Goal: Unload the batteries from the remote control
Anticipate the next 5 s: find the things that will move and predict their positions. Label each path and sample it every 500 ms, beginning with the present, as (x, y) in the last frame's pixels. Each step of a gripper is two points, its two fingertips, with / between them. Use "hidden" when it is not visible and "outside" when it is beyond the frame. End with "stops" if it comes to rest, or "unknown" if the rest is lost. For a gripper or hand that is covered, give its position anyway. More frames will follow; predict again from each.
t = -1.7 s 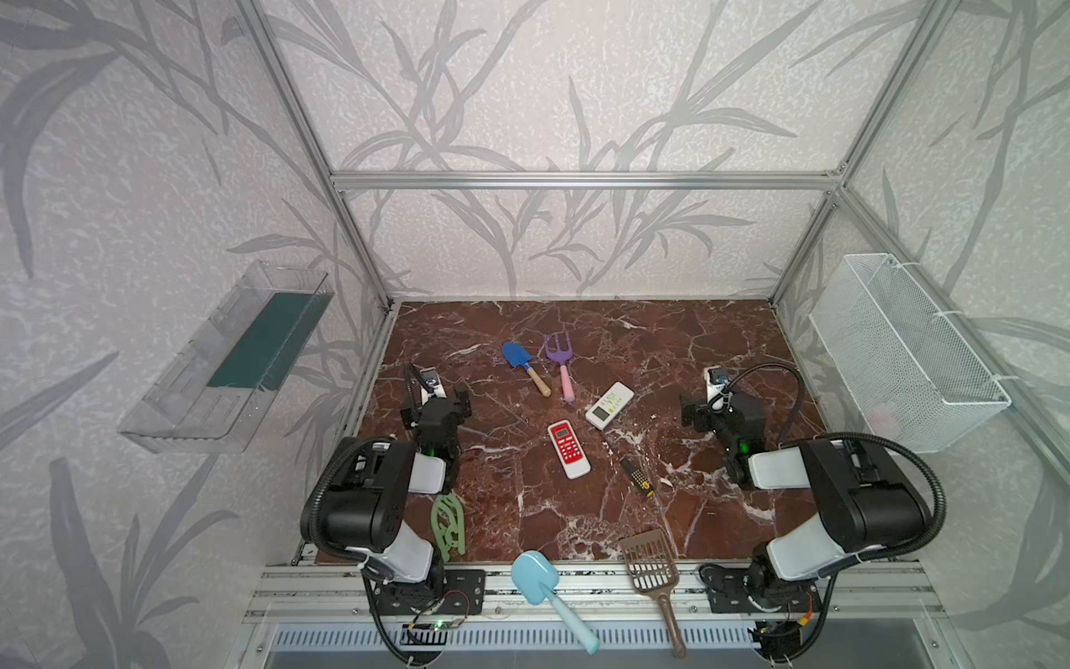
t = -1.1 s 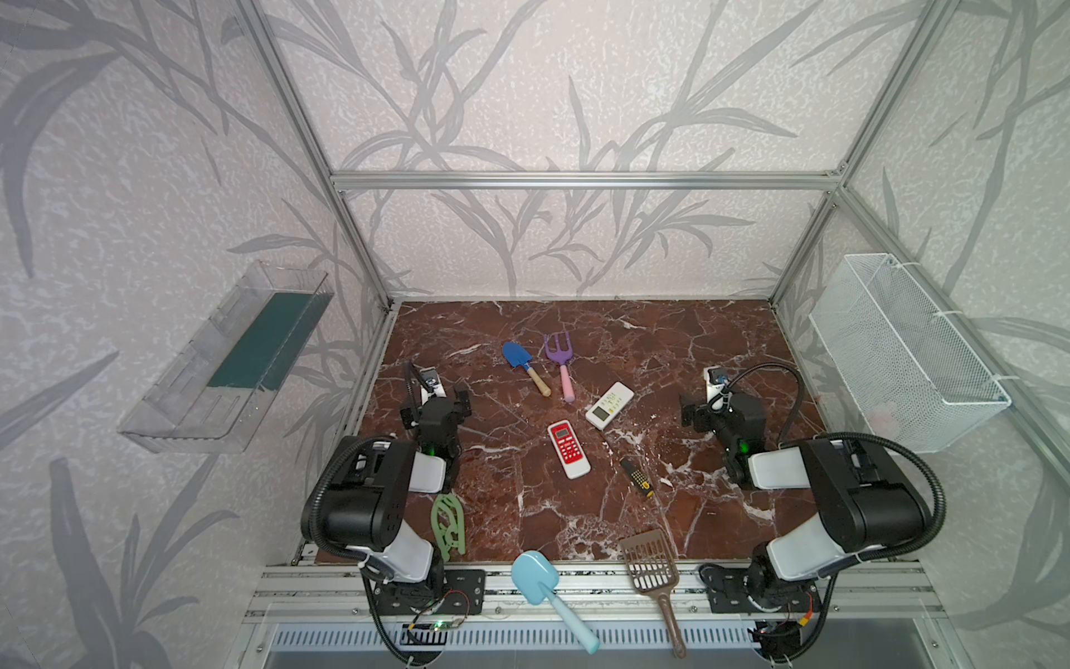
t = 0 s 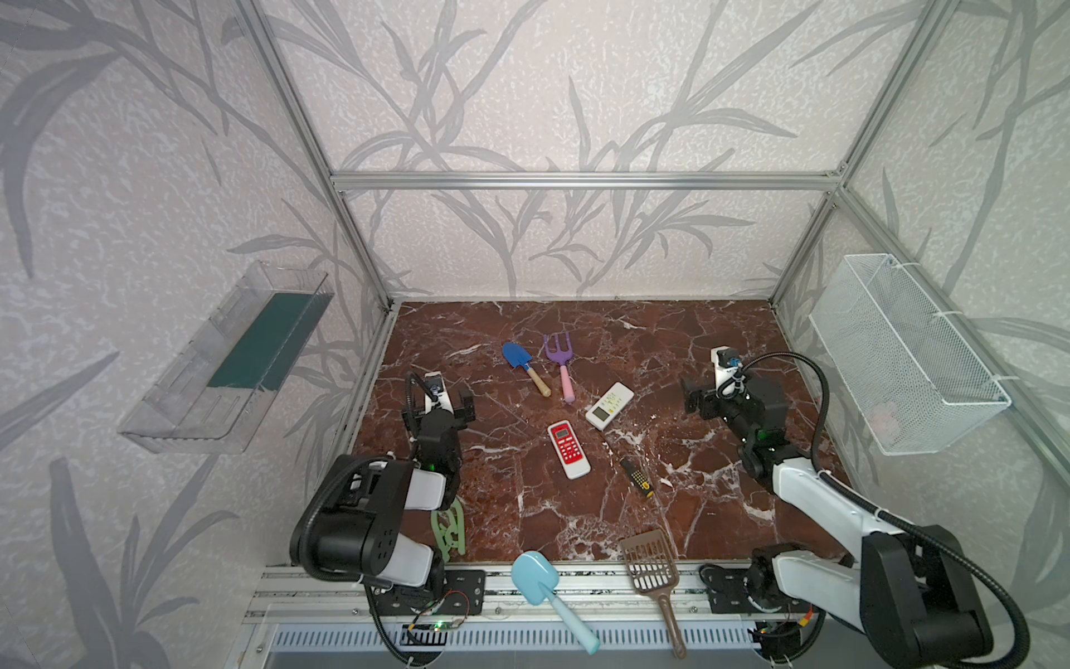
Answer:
red and white remote control: (568, 448) (568, 448) (568, 448) (568, 448) (568, 448) (567, 448) (565, 448) (569, 422) (572, 402) (574, 396) (571, 389)
robot's left gripper: (416, 393)/(459, 386) (427, 375)/(471, 366) (473, 424)/(514, 410) (522, 436)/(560, 425) (547, 443)/(583, 436) (555, 446)/(580, 443) (556, 443)/(576, 440) (563, 403)/(582, 397) (567, 391)/(585, 384) (566, 387)/(584, 379) (551, 389)/(585, 371)
robot's right gripper: (682, 378)/(720, 368) (663, 392)/(701, 383) (658, 397)/(697, 390) (652, 399)/(690, 392) (651, 404)/(688, 397) (651, 402)/(689, 394) (640, 405)/(674, 393) (617, 412)/(638, 402) (589, 418)/(605, 409) (574, 410)/(583, 405) (575, 409)/(578, 406)

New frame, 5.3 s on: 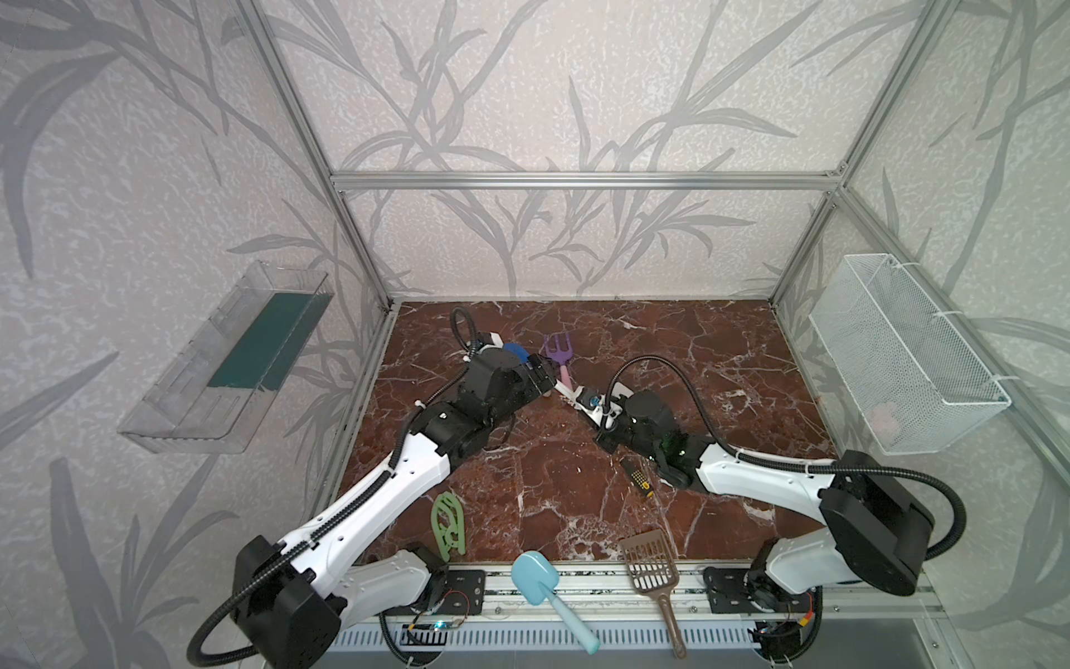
red and white remote control: (565, 391) (560, 391) (562, 388) (563, 388) (561, 386) (557, 386) (555, 384) (562, 378) (575, 376) (582, 371) (584, 366)
small white battery cover: hidden (580, 396) (582, 392) (583, 393) (581, 392) (577, 393) (575, 391) (583, 386) (597, 384) (603, 379) (606, 373)
robot's left gripper: (521, 383)/(553, 363) (514, 394)/(544, 374) (527, 387)/(549, 370) (539, 378)/(548, 368) (544, 368)/(547, 364) (542, 373)/(545, 369) (530, 362)/(534, 359) (549, 355)/(552, 354) (562, 351)/(565, 350) (570, 353)/(572, 351) (573, 348)/(576, 346)
robot's right gripper: (581, 408)/(585, 403) (578, 394)/(580, 389) (573, 388)/(575, 384) (576, 388)/(579, 383) (578, 386)/(581, 382) (570, 394)/(582, 376) (600, 395)/(632, 357) (615, 382)/(642, 377) (612, 373)/(627, 374) (605, 374)/(615, 376) (603, 370)/(608, 372)

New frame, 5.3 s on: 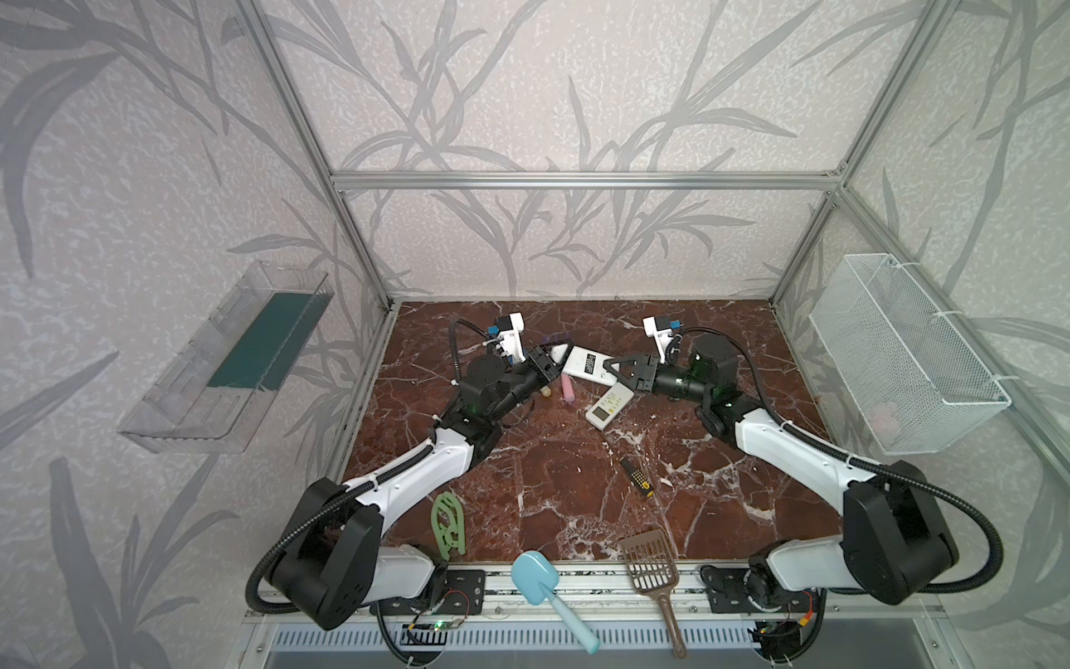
red and white remote control: (585, 363) (588, 361) (590, 361) (589, 361) (588, 360) (586, 360) (582, 362) (580, 367) (580, 371) (574, 378) (571, 383)
robot's left gripper: (572, 344)/(574, 342) (572, 340)/(574, 338) (574, 341)/(576, 339) (572, 341)/(574, 339) (571, 339)/(573, 338) (569, 339)/(571, 337) (568, 341)/(570, 339) (566, 348)/(569, 347) (567, 350)/(570, 349) (560, 355)/(563, 354) (559, 365)/(562, 364)
robot's right gripper: (603, 365)/(607, 367) (606, 362)/(609, 364) (603, 364)/(606, 367) (604, 367)/(607, 368) (605, 368)/(610, 371) (606, 368)/(610, 369) (607, 369)/(610, 371) (609, 374)/(611, 375) (610, 373)/(611, 373) (649, 368)/(650, 368) (683, 399)/(684, 399)

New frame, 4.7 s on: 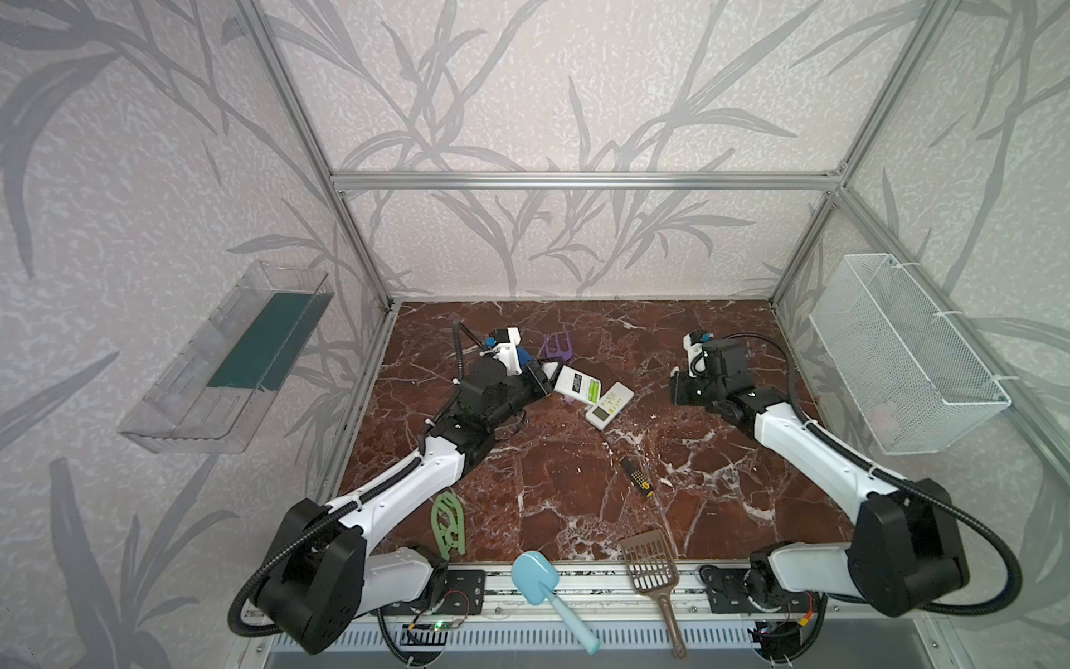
red and white remote control: (572, 381) (571, 383) (570, 386) (570, 388) (571, 394) (575, 400) (574, 399) (573, 398) (573, 399) (573, 423) (560, 442)
robot's left gripper: (560, 361)/(563, 360) (559, 365)/(562, 364) (559, 365)/(562, 364) (558, 367)/(561, 365) (561, 372)/(565, 371) (565, 378)/(569, 377) (567, 378)/(570, 377) (565, 375)/(568, 374) (541, 383)/(565, 375) (483, 391)/(516, 371) (480, 393)/(514, 373)
robot's right gripper: (671, 381)/(672, 381) (682, 396)/(684, 396) (681, 403)/(682, 403) (671, 408)/(685, 407) (634, 393)/(654, 381) (591, 419)/(604, 386) (564, 417)/(575, 383) (562, 408)/(569, 386) (564, 408)/(569, 385) (568, 438)/(567, 416) (559, 456)/(554, 434)

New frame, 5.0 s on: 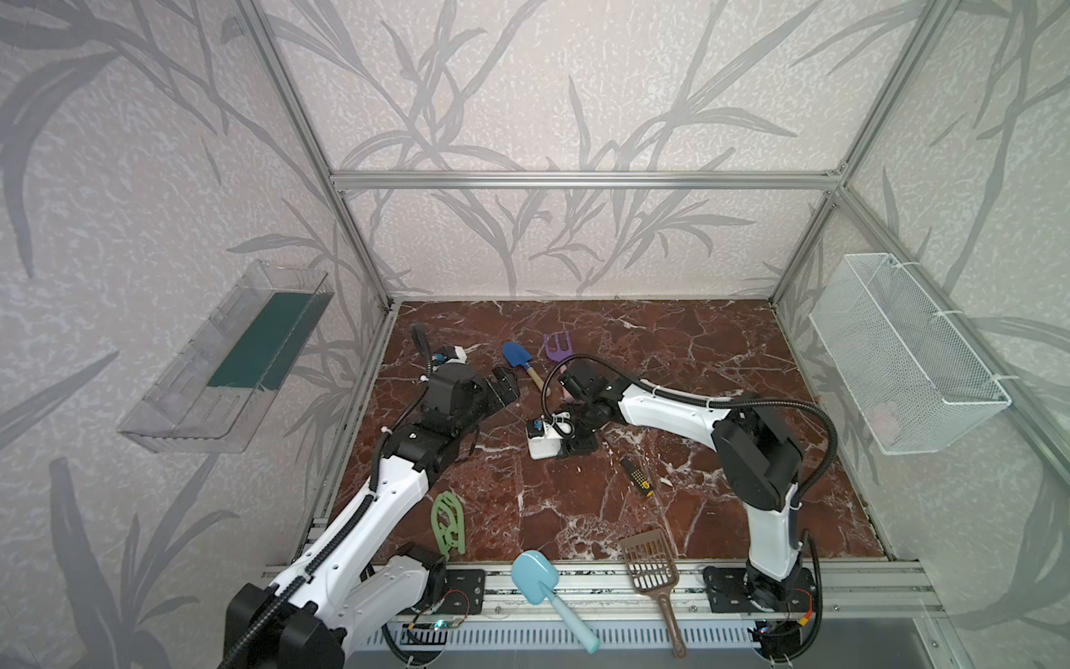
black and yellow screwdriver: (632, 472) (632, 472) (632, 472) (632, 472) (632, 472) (632, 472) (632, 472) (632, 472) (632, 472) (616, 453) hidden
robot's left gripper: (480, 392)/(514, 373) (480, 394)/(513, 375) (479, 394)/(512, 374) (485, 399)/(518, 380) (500, 401)/(531, 384) (505, 398)/(535, 381) (509, 398)/(539, 381) (510, 397)/(540, 380) (512, 398)/(541, 382) (536, 397)/(557, 384) (546, 383)/(559, 372)
robot's right gripper: (559, 456)/(554, 434) (567, 465)/(561, 443) (567, 465)/(560, 439) (575, 449)/(578, 417) (621, 456)/(640, 438) (629, 469)/(649, 458) (628, 475)/(647, 467) (629, 477)/(637, 473) (634, 480)/(642, 475) (608, 448)/(614, 440) (593, 420)/(599, 412)

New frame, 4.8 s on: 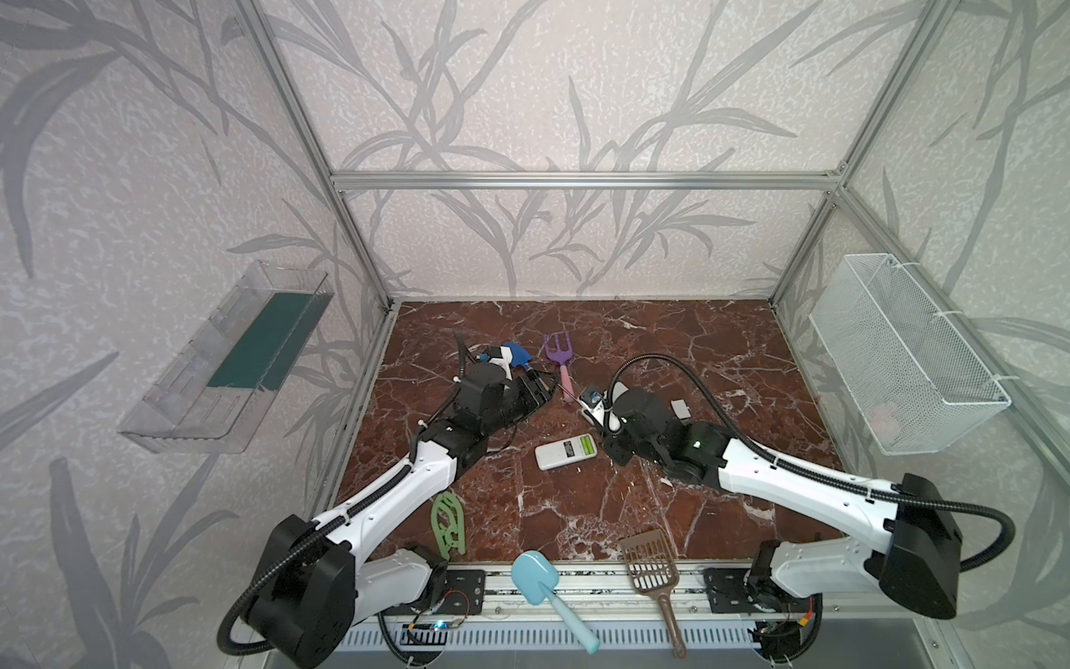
robot's left gripper: (543, 390)/(558, 377) (553, 376)/(558, 371) (555, 373)/(555, 373) (543, 370)/(543, 370) (546, 367)/(546, 366) (547, 365)/(547, 365) (547, 365)/(547, 365) (547, 364)/(547, 364) (547, 364)/(547, 364) (545, 370)/(546, 368) (504, 378)/(531, 357)
robot's right gripper: (597, 426)/(604, 417) (587, 414)/(594, 405) (585, 414)/(591, 405) (596, 413)/(611, 393) (592, 416)/(604, 390) (587, 414)/(597, 393) (583, 409)/(591, 392) (580, 404)/(588, 388) (582, 406)/(587, 395) (583, 412)/(587, 402) (595, 436)/(599, 424)

